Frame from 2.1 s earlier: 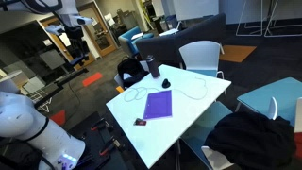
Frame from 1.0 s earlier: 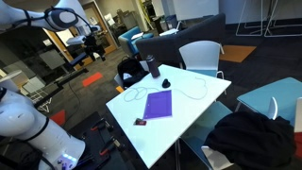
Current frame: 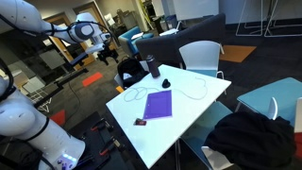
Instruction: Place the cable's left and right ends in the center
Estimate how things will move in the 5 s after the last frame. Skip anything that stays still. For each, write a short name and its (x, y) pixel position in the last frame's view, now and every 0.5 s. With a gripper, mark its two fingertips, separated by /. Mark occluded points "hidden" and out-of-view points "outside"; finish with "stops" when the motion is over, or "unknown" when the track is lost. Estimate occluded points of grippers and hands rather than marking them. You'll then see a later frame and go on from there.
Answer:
gripper: (118, 63)/(108, 65) (123, 66)/(114, 69) (121, 67)/(112, 70) (123, 71)/(114, 75) (127, 80)/(118, 85) (128, 84)/(120, 89) (127, 85)/(120, 90) (127, 83)/(121, 89) (127, 83)/(122, 89) stops

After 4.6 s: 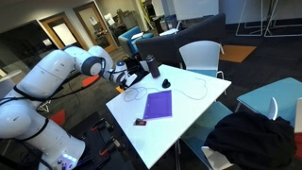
gripper: (129, 83)/(124, 89) (129, 85)/(125, 90) (128, 87)/(127, 89) (127, 87)/(126, 87) (127, 84)/(126, 84) (131, 85)/(130, 85) (139, 86)/(137, 88) (139, 82)/(132, 87) (146, 74)/(137, 78) (150, 74)/(141, 78) (169, 70)/(160, 72)

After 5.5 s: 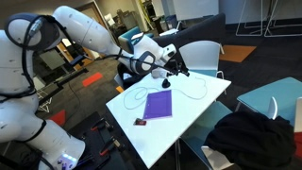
thin white cable: (157, 94) (157, 94) (157, 94) (157, 94) (157, 94) (157, 94) (157, 94) (157, 94) (154, 92) (149, 92) (145, 92)
gripper: (188, 75)/(178, 75) (192, 80)/(182, 78) (197, 82)/(186, 81) (207, 85)/(194, 84) (210, 92)/(198, 91) (212, 93)/(203, 91) (211, 93)/(208, 92) (212, 88)/(211, 88) (200, 74)/(199, 74) (174, 70)/(173, 71) (170, 72)/(169, 73)

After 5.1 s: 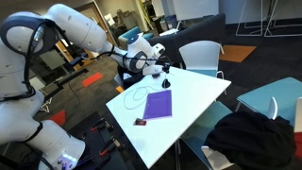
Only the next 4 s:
thin white cable: (144, 92) (141, 92) (138, 92) (137, 93) (137, 95) (138, 95) stops
gripper: (168, 72)/(168, 72) (155, 73)/(154, 73) (142, 75)/(142, 75) (134, 79)/(134, 79) (130, 83)/(129, 83) (137, 89)/(134, 89) (144, 85)/(136, 87) (151, 81)/(141, 84) (151, 80)/(141, 83)

